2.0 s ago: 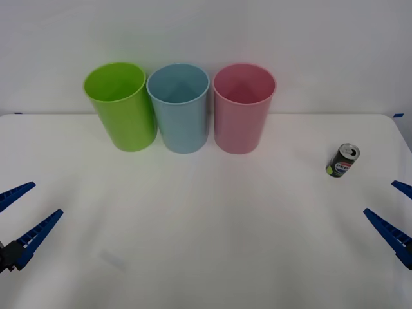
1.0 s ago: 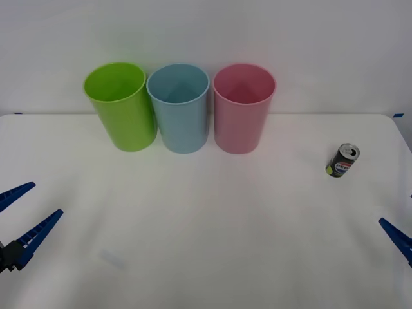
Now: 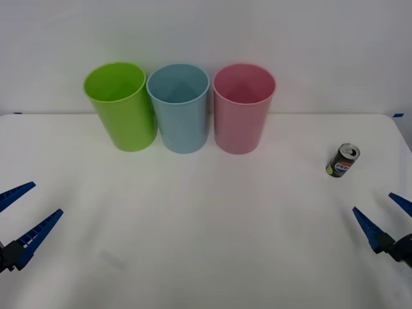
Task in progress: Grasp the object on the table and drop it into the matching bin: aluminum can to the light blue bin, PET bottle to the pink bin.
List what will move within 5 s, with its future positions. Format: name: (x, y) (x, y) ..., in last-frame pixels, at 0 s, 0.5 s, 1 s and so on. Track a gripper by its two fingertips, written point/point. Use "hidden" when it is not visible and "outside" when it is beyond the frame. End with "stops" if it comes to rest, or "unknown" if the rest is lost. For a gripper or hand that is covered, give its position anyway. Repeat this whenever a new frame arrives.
black Pepsi can: (342, 160) (342, 160) (342, 160) (343, 160) (343, 160) (343, 160) (342, 158) (341, 158) (344, 160) (334, 159) (324, 154)
robot's right gripper: (357, 207)/(390, 195) (343, 191)/(376, 185) (335, 178)/(369, 174) (329, 166)/(362, 163) (323, 157)/(356, 155) (322, 155)/(351, 153) (334, 154)/(338, 154) (334, 154)/(336, 154) (336, 154)/(339, 154) (325, 154)/(327, 153) (312, 147)/(314, 146)

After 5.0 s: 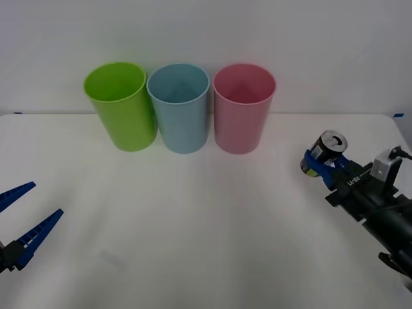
black Pepsi can: (324, 154) (300, 132) (277, 109) (252, 89) (223, 73) (195, 57) (177, 46) (173, 44) (171, 44) hidden hidden
robot's right gripper: (312, 147)/(314, 146) (295, 131)/(297, 129) (265, 104)/(267, 102) (240, 84)/(242, 83) (213, 63)/(215, 61) (184, 51)/(186, 50) (165, 42)/(167, 41) (163, 41)/(165, 39) (157, 43)/(170, 36) (149, 51)/(182, 32) (169, 61)/(199, 41)

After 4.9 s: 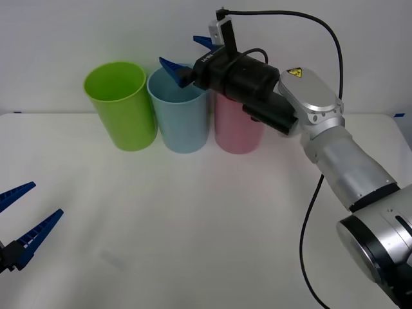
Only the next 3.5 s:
robot's right gripper: (162, 57)/(192, 38) (192, 74)/(221, 50) (225, 94)/(254, 68) (262, 113)/(292, 89) (292, 138)/(324, 117) (316, 163)/(350, 142) (333, 194)/(365, 169) (354, 227)/(384, 198)

